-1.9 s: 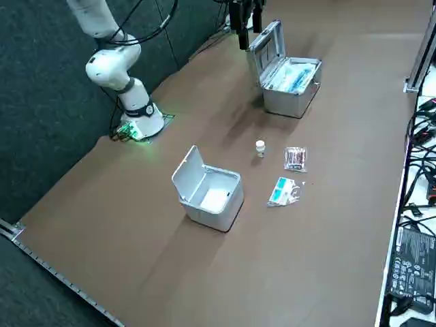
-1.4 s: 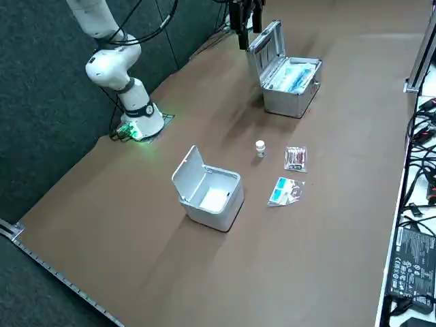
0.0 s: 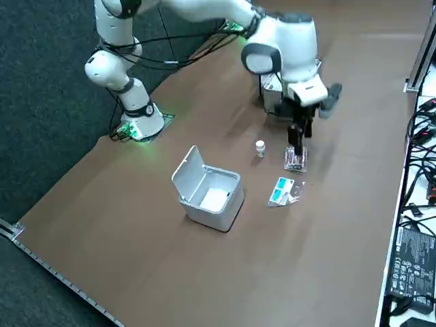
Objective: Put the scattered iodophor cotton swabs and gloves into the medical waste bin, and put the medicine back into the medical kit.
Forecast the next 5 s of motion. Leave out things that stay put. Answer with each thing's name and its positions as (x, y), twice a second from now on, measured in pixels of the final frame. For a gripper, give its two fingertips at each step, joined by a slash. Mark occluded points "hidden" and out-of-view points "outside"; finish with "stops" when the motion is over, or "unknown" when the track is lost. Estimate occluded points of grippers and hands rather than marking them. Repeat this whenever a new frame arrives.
clear packet of iodophor cotton swabs: (296, 159) (296, 159) (296, 159) (295, 159) (295, 158) (295, 156) (296, 153) (279, 149) (261, 146) (246, 151) (235, 172)
black two-finger gripper: (298, 155)/(308, 137) (301, 169)/(309, 153) (303, 178)/(309, 164) (304, 178)/(308, 167) (304, 177)/(307, 168) (305, 173)/(307, 166) (305, 170)/(307, 164) (286, 167)/(289, 162) (267, 165)/(270, 160) (249, 167)/(253, 161) (232, 179)/(238, 169)

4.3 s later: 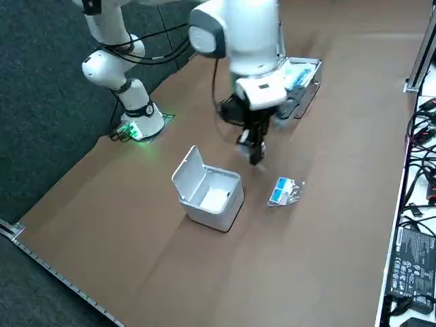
clear packet of iodophor cotton swabs: (250, 144) (239, 165) (227, 186) (216, 207) stops
black two-finger gripper: (254, 163)/(258, 158) (238, 175)/(243, 166) (221, 187)/(228, 174) (205, 199)/(213, 182) (240, 199)/(248, 186) (275, 200)/(282, 189) (279, 204)/(287, 194) (278, 209)/(285, 199) (277, 212)/(284, 202) (281, 209)/(287, 202) (285, 206)/(289, 201)

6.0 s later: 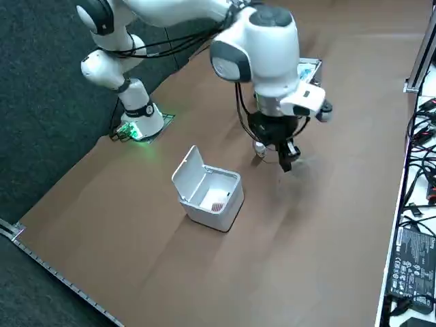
glove packet with blue and white label: (288, 151) (254, 158) (220, 165) (200, 174) (207, 186) (214, 198) (217, 202) stops
small white medicine bottle: (260, 149) (260, 149) (260, 149) (260, 149) (260, 149) (260, 149) (260, 149) (260, 149) (260, 149) (260, 149) (267, 143)
black two-finger gripper: (286, 171)/(290, 167) (252, 175)/(255, 170) (218, 178)/(221, 174) (203, 176)/(207, 171) (228, 161)/(232, 155) (253, 147)/(258, 140) (261, 144)/(266, 135) (259, 147)/(266, 136) (258, 150)/(265, 137) (258, 152)/(263, 142) (264, 146)/(269, 137)

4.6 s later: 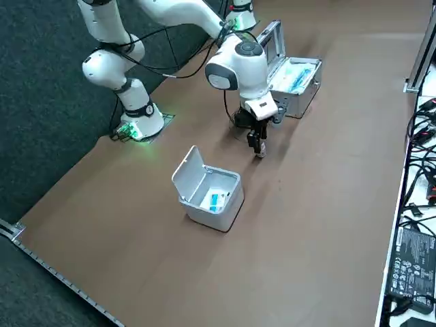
small white medicine bottle: (260, 149) (269, 142) (277, 135) (289, 105) (300, 75) (304, 71) (306, 72) (307, 74) stops
black two-finger gripper: (258, 153)/(263, 143) (266, 145)/(271, 136) (274, 137)/(279, 129) (286, 107)/(290, 99) (298, 77)/(302, 69) (302, 73)/(305, 65) (304, 74)/(307, 66) (305, 75)/(309, 67) (305, 77)/(309, 68) (305, 78)/(310, 68) (307, 77)/(314, 65)

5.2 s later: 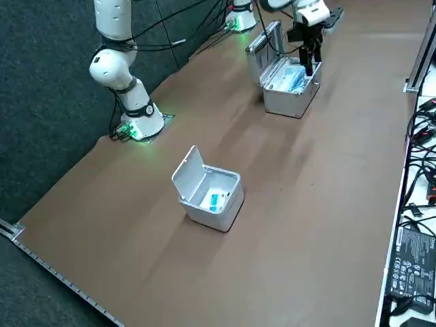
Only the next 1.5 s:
black two-finger gripper: (309, 75)/(318, 62) (294, 65)/(302, 51) (273, 57)/(282, 44) (257, 52)/(268, 40)

